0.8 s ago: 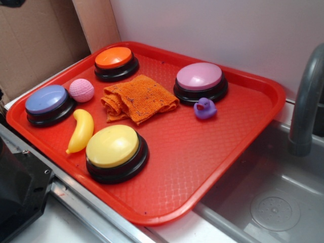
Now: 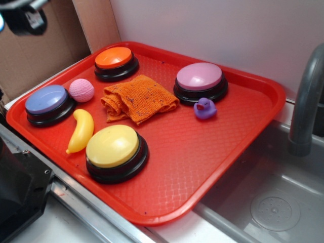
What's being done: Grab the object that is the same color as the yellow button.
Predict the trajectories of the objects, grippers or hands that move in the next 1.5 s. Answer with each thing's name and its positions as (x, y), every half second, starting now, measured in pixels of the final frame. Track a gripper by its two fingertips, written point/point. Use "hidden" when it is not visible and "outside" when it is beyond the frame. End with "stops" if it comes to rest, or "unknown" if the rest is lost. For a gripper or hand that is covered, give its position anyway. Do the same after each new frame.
robot's right gripper: (7, 37)/(41, 37) (35, 100)/(77, 93) (68, 126)/(105, 116) (78, 131)/(111, 123)

